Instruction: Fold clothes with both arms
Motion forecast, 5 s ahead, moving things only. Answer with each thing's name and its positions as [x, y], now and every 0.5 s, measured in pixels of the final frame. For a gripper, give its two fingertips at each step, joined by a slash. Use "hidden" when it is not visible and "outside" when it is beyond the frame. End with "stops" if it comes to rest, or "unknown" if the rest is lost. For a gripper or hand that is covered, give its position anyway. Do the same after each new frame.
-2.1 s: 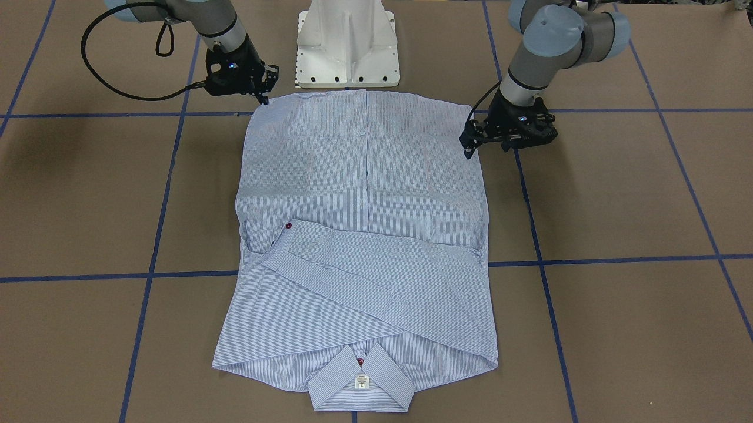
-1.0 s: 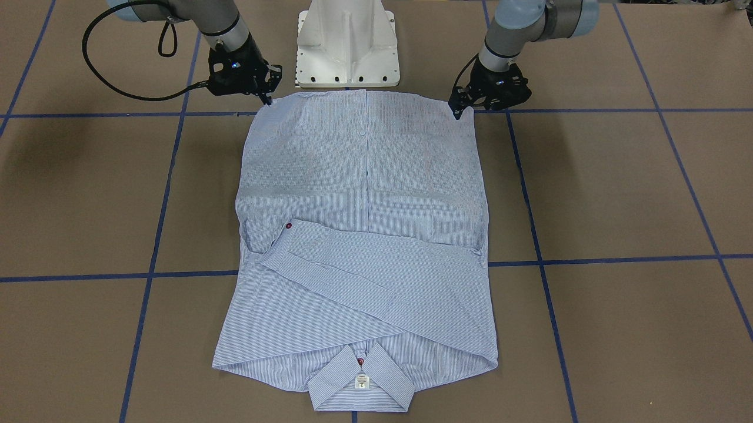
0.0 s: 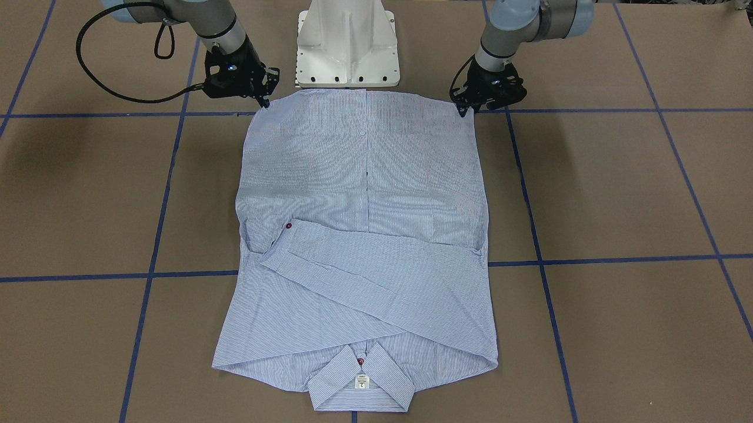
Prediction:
light blue striped shirt: [362, 247] [362, 242] [362, 238] [361, 233] [359, 226] [359, 224] [359, 225] [358, 226] [358, 229] [358, 232] [358, 235]
robot's left gripper: [474, 111]/[460, 115] [466, 112]/[466, 112] [464, 93]/[464, 94] [459, 73]/[459, 73] [458, 66]/[457, 66] [459, 70]/[459, 70] [463, 76]/[463, 76] [467, 82]/[466, 82] stops
robot's right gripper: [266, 106]/[266, 106] [265, 107]/[264, 107] [257, 100]/[257, 100] [243, 75]/[242, 75] [237, 72]/[236, 72] [233, 79]/[232, 79] [230, 86]/[229, 86] [229, 90]/[228, 90] [227, 92]/[227, 92] [226, 94]/[226, 94] [224, 99]/[224, 99]

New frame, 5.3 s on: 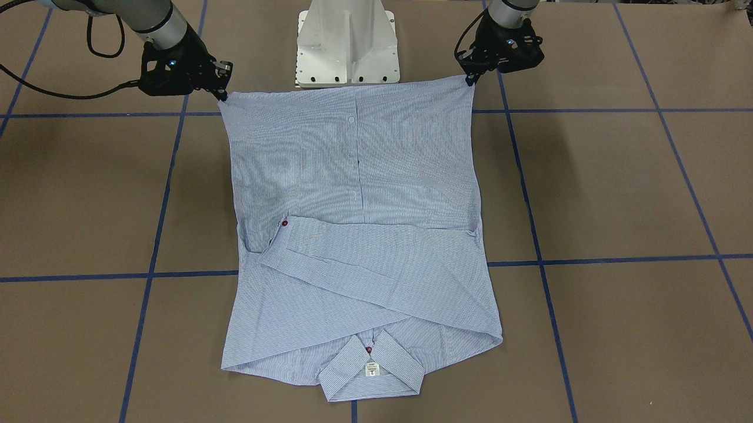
light blue striped shirt: [358, 237] [358, 239] [360, 244] [362, 261] [364, 277] [364, 285] [364, 290] [364, 294] stops
robot's left gripper: [469, 84]/[469, 84] [463, 84]/[462, 84] [483, 99]/[483, 99] [497, 146]/[496, 146] [524, 195]/[524, 196] [526, 227]/[525, 227] [524, 264]/[523, 264] [520, 299]/[520, 299] [526, 315]/[525, 315] [523, 316]/[523, 316] [527, 315]/[516, 317]
robot's right gripper: [224, 99]/[224, 99] [225, 105]/[225, 105] [224, 120]/[223, 120] [217, 145]/[217, 145] [210, 182]/[209, 182] [201, 220]/[200, 220] [214, 260]/[214, 260] [214, 298]/[213, 298] [212, 305]/[212, 305] [220, 307]/[219, 307] [226, 308]/[221, 307]

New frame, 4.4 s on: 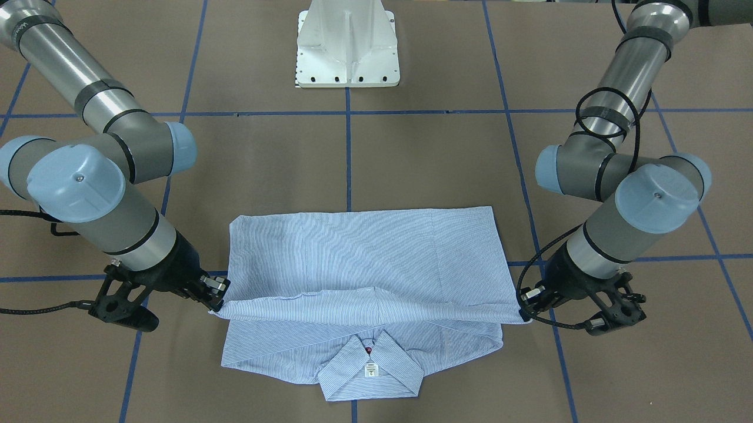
light blue striped shirt: [364, 296] [364, 296] [364, 296] [364, 296] [364, 296] [364, 296] [360, 292] [347, 279] [286, 221] [266, 172] [264, 165]
robot's left gripper: [524, 316]/[523, 316] [525, 315]/[518, 317] [542, 309]/[507, 315] [543, 296]/[503, 302] [541, 294]/[502, 299] [542, 294]/[502, 299] [546, 295]/[506, 301] [551, 296]/[511, 302] [550, 289]/[509, 295] [553, 274]/[511, 279] [544, 259]/[503, 262]
robot's right gripper: [218, 307]/[218, 306] [224, 308]/[222, 307] [242, 301]/[205, 296] [248, 248]/[208, 246] [256, 227]/[217, 226] [255, 226]/[219, 225] [243, 227]/[236, 227] [230, 201]/[229, 201] [193, 121]/[192, 122] [213, 53]/[212, 53] [217, 48]/[209, 47]

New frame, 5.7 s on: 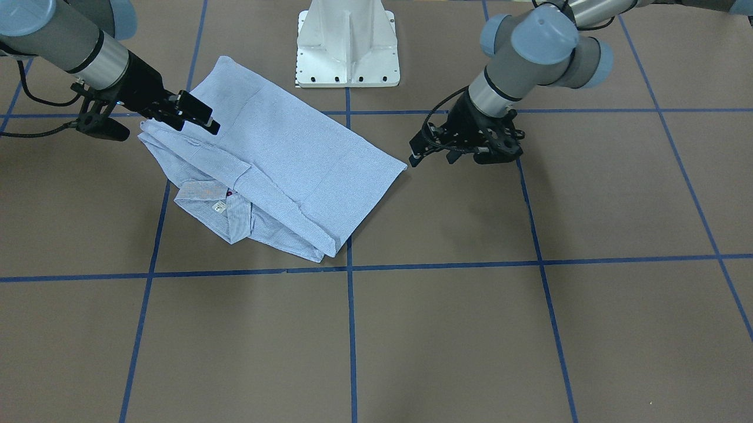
light blue striped shirt: [264, 165] [264, 165] [264, 165] [265, 165] [269, 166] [274, 168] [296, 186] [316, 208] [331, 230] [340, 245] [342, 248]
robot's left gripper: [448, 163]/[414, 165] [417, 149]/[386, 155] [412, 161]/[383, 168] [404, 164]/[385, 169] [400, 165]/[386, 169] [397, 171]/[397, 171] [420, 214]/[420, 214] [430, 277]/[429, 277] [426, 321]/[426, 321] [423, 340]/[423, 341] [439, 334]/[412, 338]
robot's right gripper: [218, 130]/[185, 127] [203, 150]/[168, 150] [202, 152]/[167, 152] [200, 154]/[166, 154] [198, 157]/[164, 156] [193, 160]/[158, 160] [189, 163]/[153, 165] [186, 168]/[150, 169] [187, 168]/[150, 170] [185, 170]/[148, 173] [187, 175]/[147, 180]

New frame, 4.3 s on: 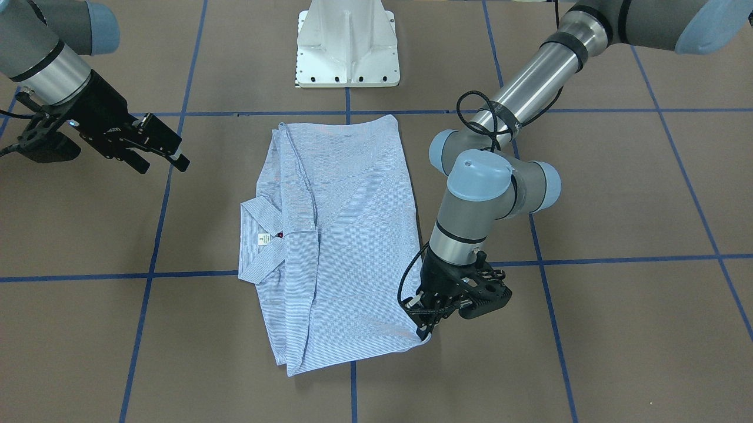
robot's left gripper: [422, 335]/[422, 335] [430, 339]/[417, 342] [451, 319]/[411, 325] [480, 293]/[442, 297] [507, 242]/[465, 244] [505, 212]/[463, 210] [503, 210]/[460, 208] [501, 210]/[459, 209] [496, 209]/[454, 207] [493, 208]/[452, 206] [487, 205]/[445, 203]
robot's right gripper: [186, 169]/[149, 171] [185, 171]/[147, 175] [205, 186]/[163, 191] [249, 189]/[203, 193] [298, 195]/[252, 199] [315, 214]/[271, 219] [325, 224]/[283, 229] [323, 225]/[281, 230] [317, 226]/[276, 231] [300, 226]/[258, 231] [264, 224]/[220, 228]

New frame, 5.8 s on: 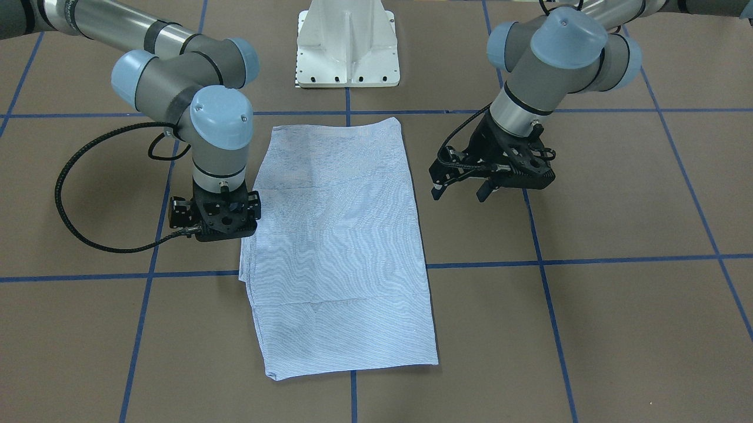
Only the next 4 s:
robot's left gripper: [476, 196]/[435, 193] [446, 157]/[408, 155] [406, 120]/[372, 122] [405, 124]/[374, 129] [406, 129]/[379, 135] [402, 126]/[378, 131] [399, 126]/[379, 130] [388, 128]/[387, 128] [385, 124]/[384, 124]
robot's right gripper: [248, 222]/[200, 229] [252, 174]/[204, 182] [256, 139]/[209, 146] [262, 131]/[216, 138] [263, 131]/[216, 138] [263, 131]/[216, 138] [264, 131]/[218, 138] [266, 127]/[220, 135] [289, 117]/[246, 117]

